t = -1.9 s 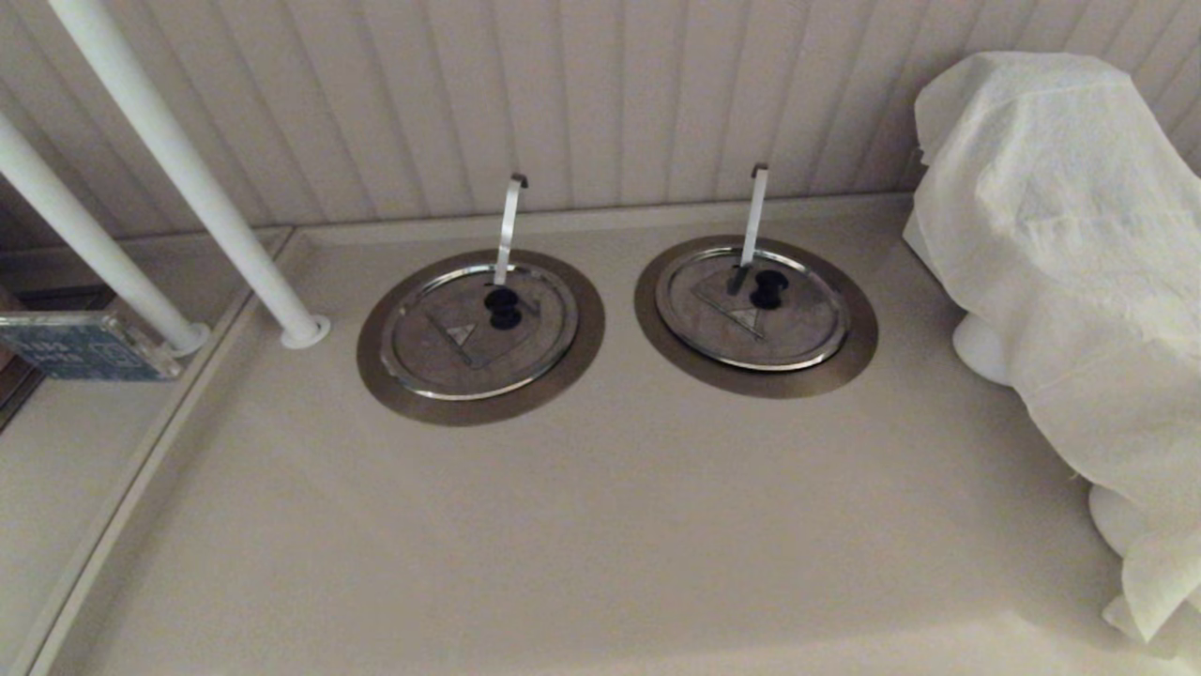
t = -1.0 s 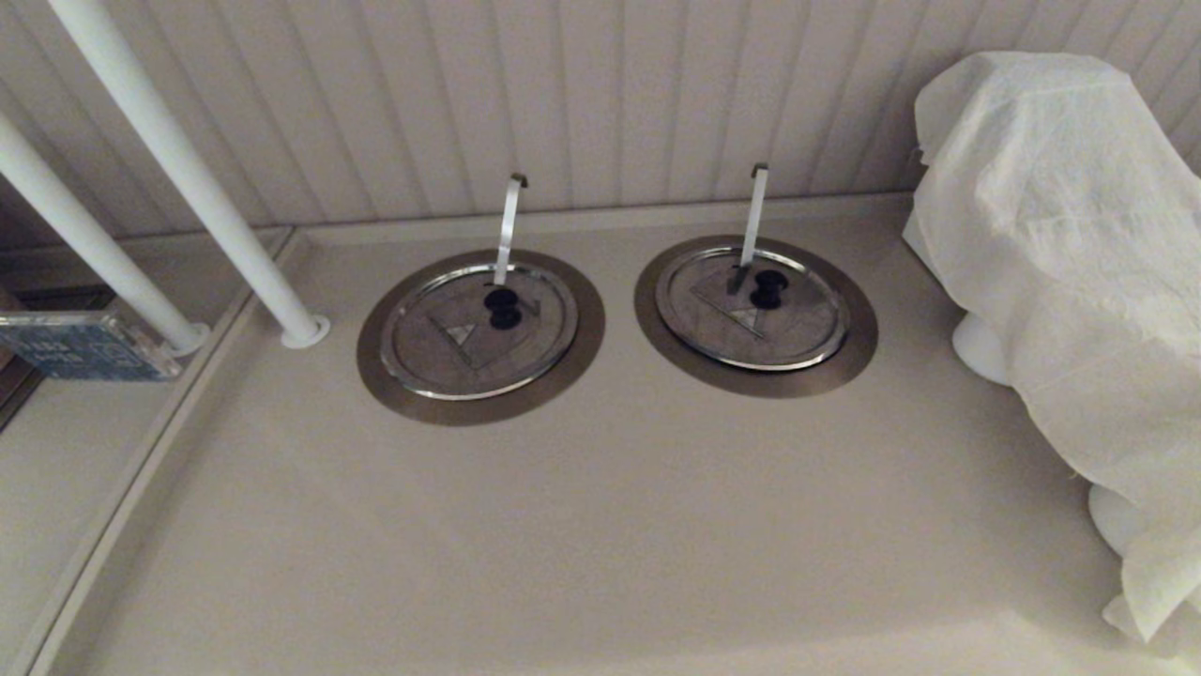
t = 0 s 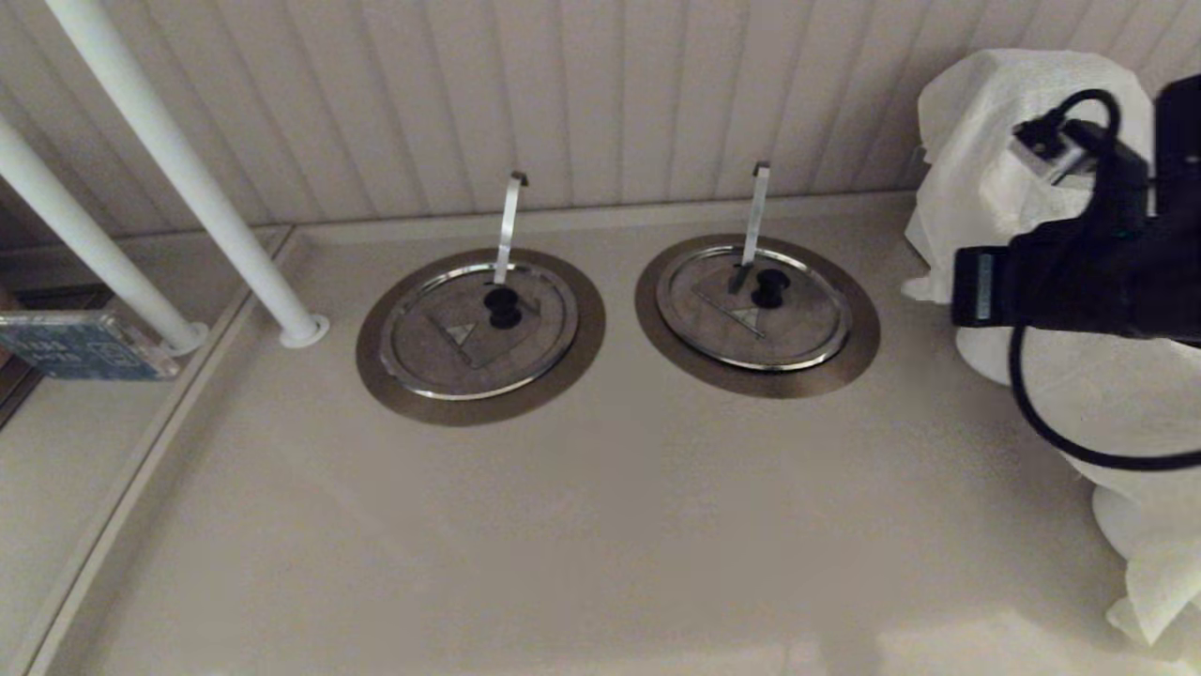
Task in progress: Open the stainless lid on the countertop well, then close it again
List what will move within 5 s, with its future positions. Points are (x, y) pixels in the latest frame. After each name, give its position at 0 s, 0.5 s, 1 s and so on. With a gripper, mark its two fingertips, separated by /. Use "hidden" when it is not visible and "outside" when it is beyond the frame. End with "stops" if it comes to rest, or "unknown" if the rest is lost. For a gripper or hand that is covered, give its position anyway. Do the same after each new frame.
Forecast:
robot's right gripper: (912, 287)/(914, 287) (813, 247)/(838, 246) (758, 247)/(815, 247) (730, 269)/(799, 265) (733, 278)/(806, 275) (728, 288)/(801, 284) (722, 282)/(796, 280) (721, 284)/(796, 282) (711, 291)/(785, 288) (707, 288)/(782, 285) (706, 275)/(783, 272)

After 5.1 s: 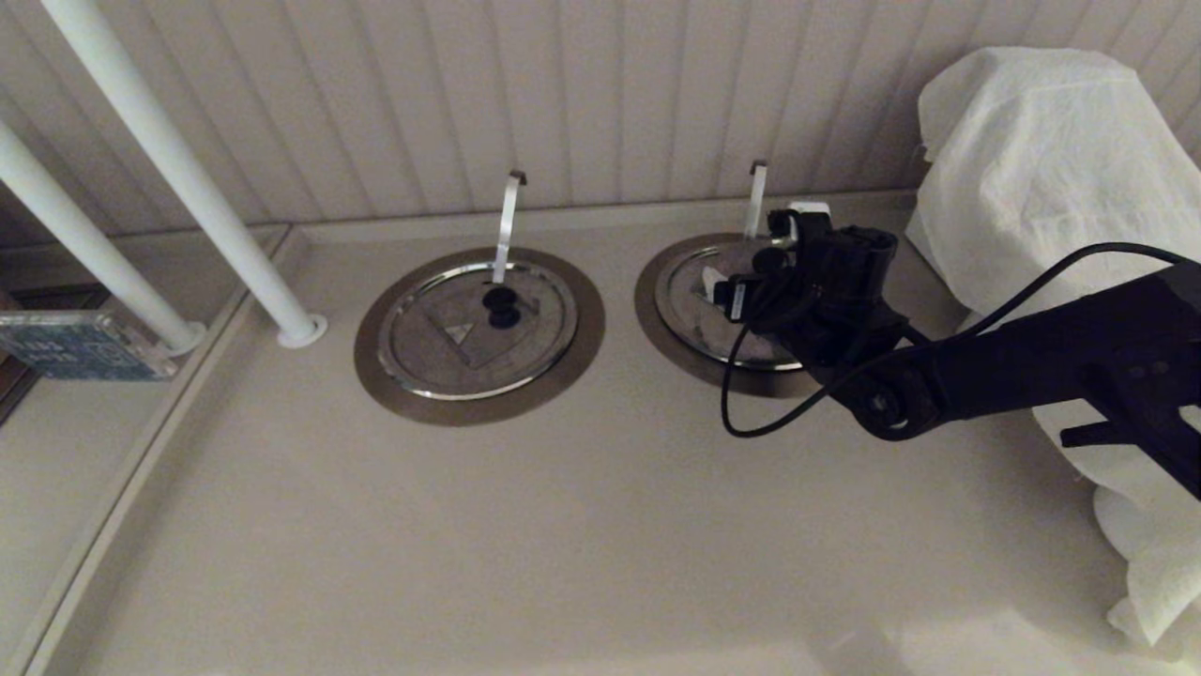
robot's right gripper: (702, 272)/(780, 269) (674, 270)/(757, 264) (644, 292)/(729, 282) (592, 363)/(679, 339) (590, 315)/(692, 293) (739, 207)/(832, 209) (771, 205)/(848, 212) (752, 242)/(819, 245) (748, 231)/(812, 233) (733, 248)/(792, 246) (742, 242)/(782, 241)

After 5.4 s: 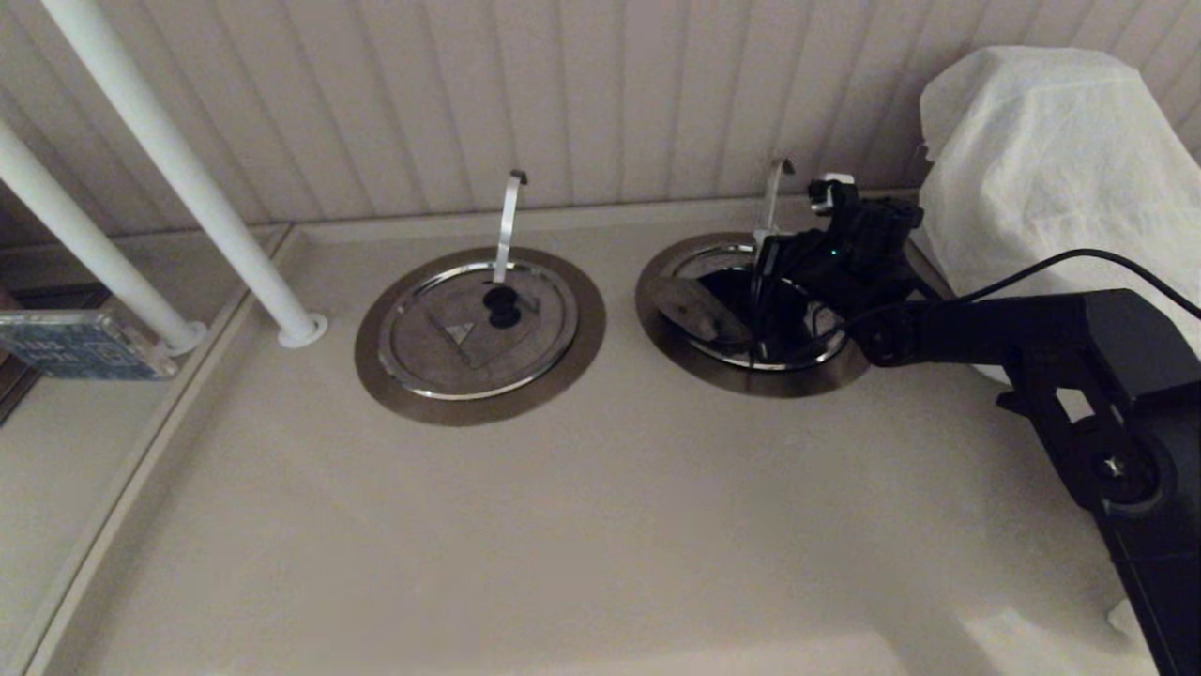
robot's right gripper: (765, 230)/(766, 230) (764, 219)/(765, 219) (770, 203)/(771, 203) (766, 214)/(771, 214) (738, 219)/(779, 218) (732, 232)/(786, 230) (732, 231)/(791, 229) (734, 232)/(795, 230) (733, 236)/(794, 233) (747, 238)/(774, 236) (756, 237)/(757, 237)

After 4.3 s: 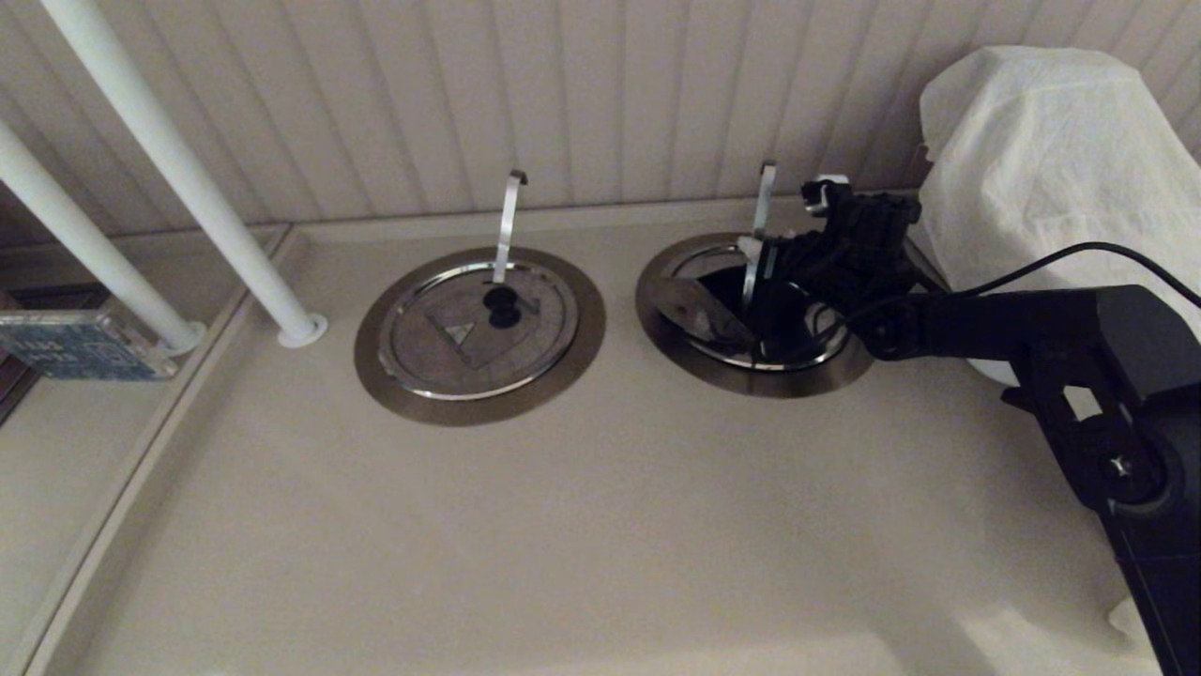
robot's right gripper: (742, 238)/(779, 236) (759, 237)/(760, 237) (754, 230)/(755, 230) (757, 218)/(758, 218) (754, 225)/(761, 225) (735, 234)/(776, 233) (728, 252)/(778, 247) (737, 257)/(766, 254) (752, 254)/(753, 254) (757, 230)/(758, 230) (763, 223)/(764, 223)

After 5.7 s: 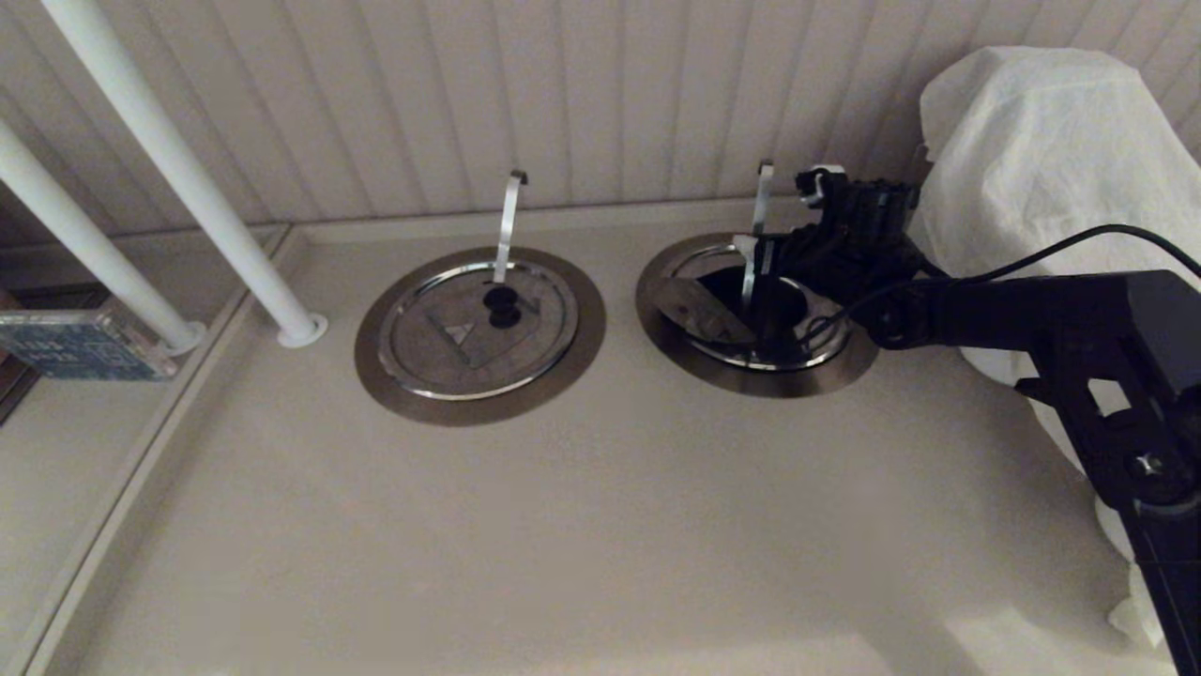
metal ladle with hooked handle: (754, 240) (754, 241) (757, 245) (762, 250) (764, 253) (766, 255) (763, 250) (759, 244) (760, 244) (769, 225) (775, 212)
robot's right gripper: (737, 235)/(783, 233) (732, 229)/(789, 227) (731, 227)/(793, 224) (730, 226)/(794, 224) (730, 222)/(794, 220) (730, 222)/(795, 220) (729, 222)/(794, 220) (724, 232)/(787, 229) (723, 239)/(786, 235) (728, 223)/(792, 220) (733, 203)/(799, 201)

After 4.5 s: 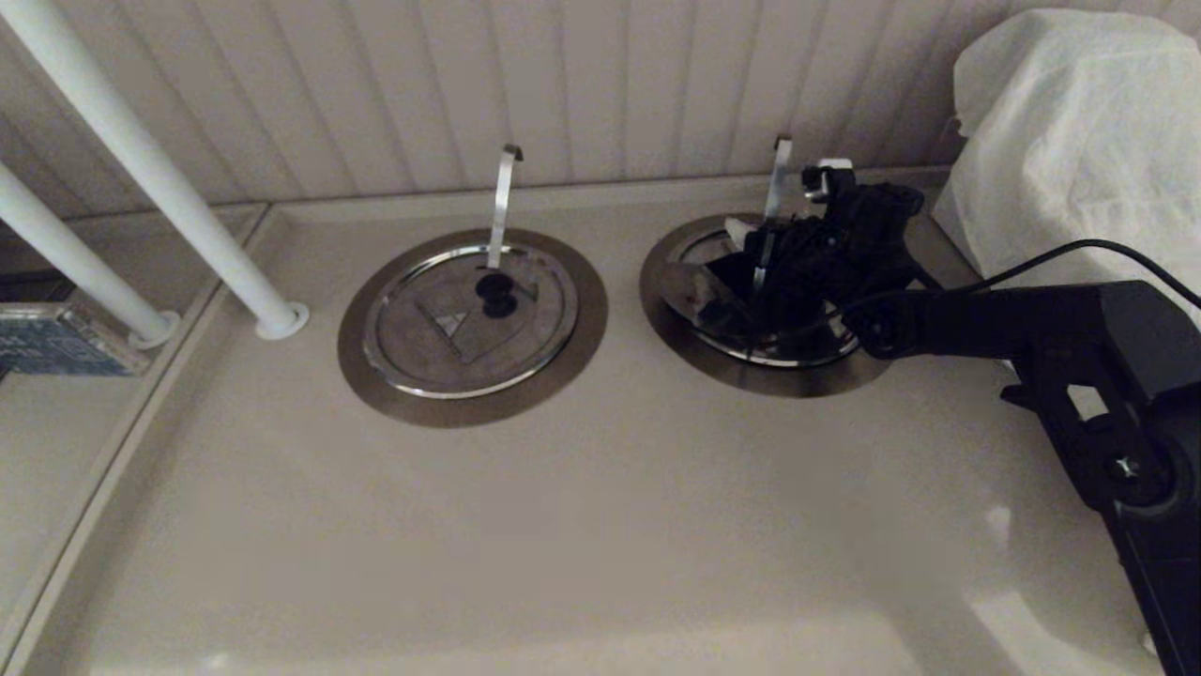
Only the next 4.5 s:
metal ladle with hooked handle: (769, 223) (775, 212) (775, 212) (784, 210) (795, 207) (807, 203) (816, 203) (821, 207) (827, 212) (836, 206)
robot's right gripper: (728, 222)/(793, 219) (734, 201)/(800, 200) (746, 196)/(795, 195) (765, 193)/(766, 193) (768, 183)/(770, 183) (778, 174)/(780, 174) (796, 175)/(797, 175) (793, 174)/(794, 174) (797, 191)/(799, 191) (816, 194)/(818, 194)

